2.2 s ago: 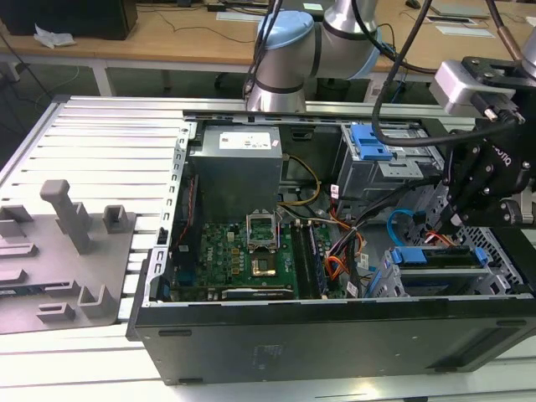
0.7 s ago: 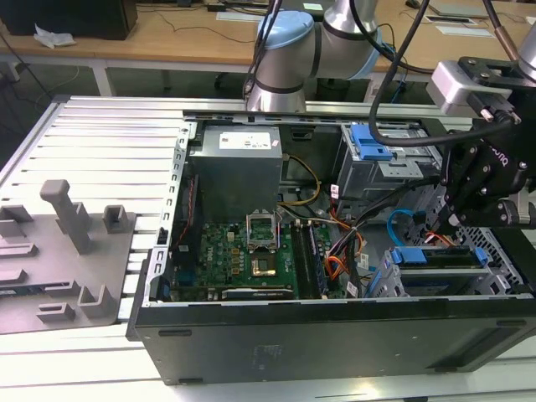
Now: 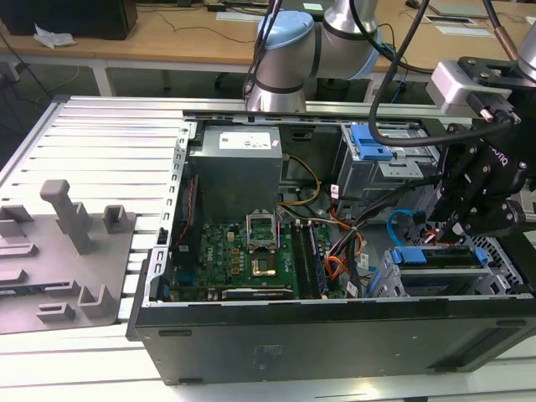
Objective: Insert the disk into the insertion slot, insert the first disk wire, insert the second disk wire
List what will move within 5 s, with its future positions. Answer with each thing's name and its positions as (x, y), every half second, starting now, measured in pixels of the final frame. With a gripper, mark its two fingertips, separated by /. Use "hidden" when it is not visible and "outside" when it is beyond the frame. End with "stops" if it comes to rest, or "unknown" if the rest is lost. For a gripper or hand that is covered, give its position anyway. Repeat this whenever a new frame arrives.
gripper: (438, 225)/(443, 235) (436, 220)/(444, 239) (432, 213)/(441, 232) (429, 207)/(437, 225) (428, 208)/(439, 225) (425, 208)/(435, 226) (417, 208)/(427, 226) (415, 209)/(425, 227) (413, 212)/(424, 229) (414, 212)/(424, 230) (418, 221)/(418, 221)

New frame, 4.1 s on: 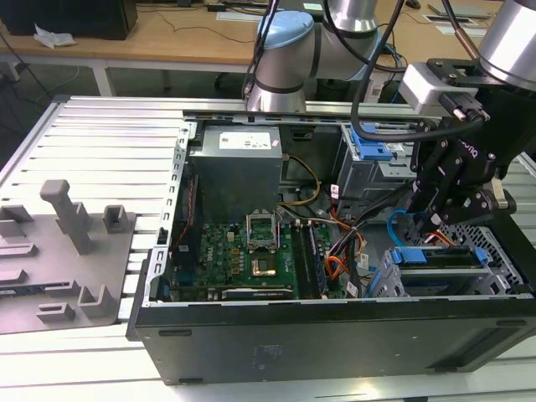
gripper: (414, 212)/(424, 230) (414, 213)/(423, 229) (418, 221)/(418, 221) (416, 217)/(421, 226) (412, 211)/(419, 224) (411, 210)/(418, 223) (410, 213)/(418, 226) (413, 217)/(415, 221) (413, 217)/(415, 221) (418, 217)/(420, 221) (423, 218)/(425, 222)

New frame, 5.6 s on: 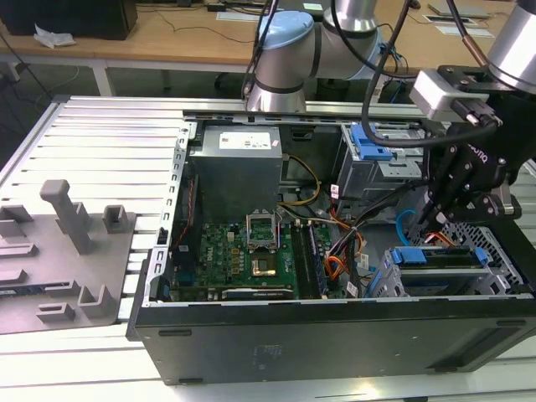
blue SATA data cable: (408, 226) (410, 229) (412, 229) (412, 229) (414, 230) (416, 230) (418, 230) stops
gripper: (426, 224)/(428, 229) (429, 231)/(432, 235) (431, 234)/(433, 239) (431, 237)/(433, 242) (434, 239)/(437, 243) (439, 242)/(441, 246) (440, 244)/(442, 248) (440, 247)/(443, 252) (440, 250)/(442, 254) (440, 245)/(445, 255) (454, 233)/(455, 233)

